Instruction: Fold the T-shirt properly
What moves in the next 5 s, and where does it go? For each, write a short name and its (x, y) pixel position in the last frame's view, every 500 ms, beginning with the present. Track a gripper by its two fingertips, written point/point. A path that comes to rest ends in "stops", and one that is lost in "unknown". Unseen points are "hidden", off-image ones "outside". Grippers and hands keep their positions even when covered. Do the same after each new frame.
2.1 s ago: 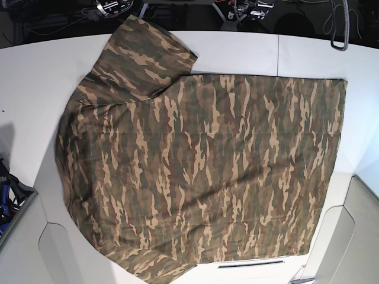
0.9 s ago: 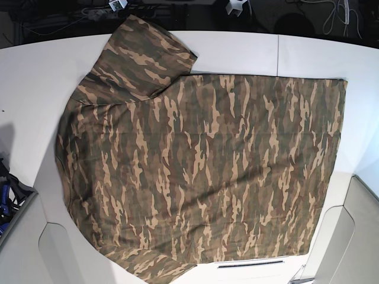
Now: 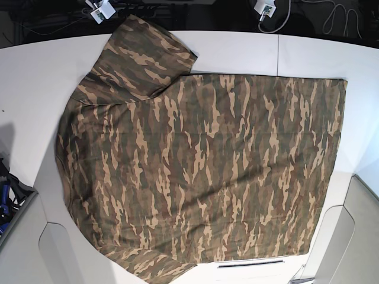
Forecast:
camouflage T-shirt: (193, 160) (193, 160) (193, 160) (193, 160) (193, 160) (193, 160) (193, 160) (193, 160) (192, 169) (192, 196) (192, 203)
robot's left gripper: outside (284, 23)/(270, 19) (300, 48)/(281, 41) (340, 87)/(317, 79) (361, 96)/(343, 97) (339, 93)/(324, 94) (330, 88)/(316, 89) (323, 88)/(321, 88) (331, 121)/(330, 121) (345, 150)/(344, 150) (328, 172)/(326, 172)
robot's right gripper: outside (103, 36)/(96, 39) (91, 59)/(78, 59) (114, 57)/(102, 57) (124, 57)/(113, 56) (124, 57)/(112, 56) (124, 58)/(114, 57) (120, 57)/(120, 57) (116, 98)/(115, 98) (103, 167)/(102, 167) (104, 202)/(103, 202)

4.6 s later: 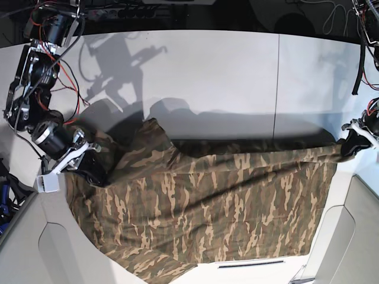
robot's left gripper: (343, 156)/(342, 156) (327, 176)/(326, 176) (327, 194)/(325, 194) (327, 184)/(312, 185) (346, 182)/(335, 187) (339, 155)/(328, 160) (332, 153)/(321, 158) (335, 157)/(323, 166) (330, 164)/(320, 172) (314, 174)/(313, 175) (322, 178)/(321, 178)
robot's right gripper: (102, 180)/(101, 180) (103, 204)/(103, 204) (99, 220)/(98, 220) (98, 221)/(83, 217) (60, 211)/(48, 204) (47, 166)/(39, 157) (60, 152)/(53, 142) (82, 161)/(74, 152) (87, 162)/(83, 158) (87, 161)/(86, 160) (81, 164)/(80, 163)

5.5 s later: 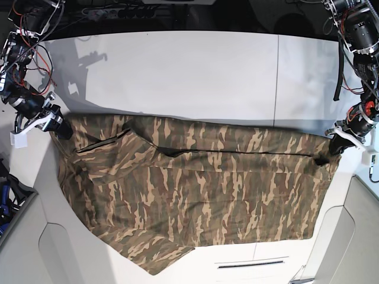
camouflage T-shirt: (189, 185) (188, 163) (185, 152) (183, 139) (182, 131) (183, 128) (183, 126) stops
robot's left gripper: (330, 156)/(329, 156) (338, 128)/(337, 128) (337, 113)/(335, 112) (329, 95)/(328, 95) (330, 82)/(328, 82) (338, 75)/(332, 75) (363, 84)/(352, 85) outside/(377, 109) (378, 151)/(364, 150) (351, 173)/(338, 175) (340, 169)/(325, 174)
robot's right gripper: (70, 138)/(69, 138) (62, 118)/(61, 117) (55, 104)/(54, 104) (52, 83)/(51, 83) (51, 77)/(50, 77) (50, 76)/(47, 75) (42, 97)/(30, 94) (25, 153)/(12, 148) (47, 185)/(34, 180) (55, 192)/(42, 187) (58, 175)/(46, 169)

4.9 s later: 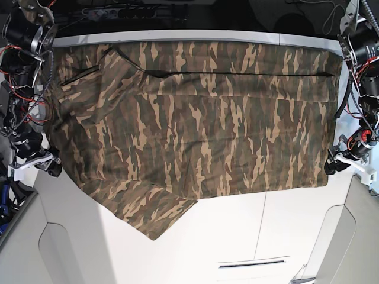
camouflage T-shirt: (183, 125) (183, 125) (183, 125) (184, 125) (185, 126) (186, 126) (187, 124) (180, 112) (174, 100) (172, 94) (172, 93)
robot's left gripper: (341, 172)/(327, 177) (325, 170)/(311, 177) (324, 171)/(311, 177) (322, 171)/(309, 177) (312, 175)/(309, 176) (314, 182)/(313, 182) (323, 183)/(322, 183) (327, 159)/(326, 159) (324, 135)/(323, 134) (320, 117)/(319, 117) (321, 118)/(318, 116)
robot's right gripper: (58, 177)/(46, 171) (66, 176)/(54, 170) (76, 178)/(64, 172) (95, 177)/(83, 174) (90, 174)/(90, 174) (92, 178)/(91, 178) (81, 177)/(81, 177) (72, 160)/(71, 161) (62, 141)/(62, 141) (58, 116)/(57, 116) (65, 113)/(51, 113)

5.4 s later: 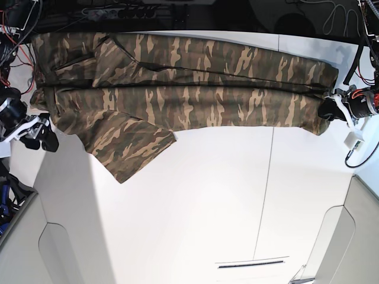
camouflage T-shirt: (172, 92) (172, 92) (172, 92) (173, 89) (175, 87) (176, 85) (178, 81) stops
robot's right gripper: (56, 148)/(41, 146) (88, 156)/(72, 155) (122, 155)/(105, 155) (115, 154)/(115, 154) (110, 155)/(109, 155) (100, 111)/(100, 111) (103, 75)/(103, 75) (101, 69)/(86, 73) (79, 88)/(62, 92) (53, 101)/(52, 101) (60, 85)/(60, 85)

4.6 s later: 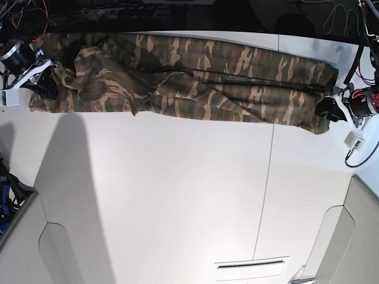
camouflage T-shirt: (179, 80) (179, 80) (179, 80) (179, 80) (179, 80) (178, 79) (191, 87) (183, 87) (171, 85) (162, 85) (160, 85)
robot's left gripper: (326, 119)/(315, 113) (327, 121)/(314, 114) (343, 127)/(327, 122) (336, 106)/(321, 104) (318, 101)/(303, 98) (310, 101)/(308, 101) (323, 120)/(321, 120) (333, 134)/(330, 133) (284, 129)/(281, 127) (220, 112)/(217, 109) (192, 116)/(176, 102)
robot's right gripper: (53, 98)/(53, 98) (60, 87)/(60, 87) (60, 90)/(60, 90) (60, 90)/(60, 90) (60, 91)/(60, 90) (60, 91)/(60, 91) (68, 97)/(61, 94) (66, 107)/(58, 104) (66, 106)/(57, 104) (66, 106)/(57, 104) (66, 118)/(56, 118)

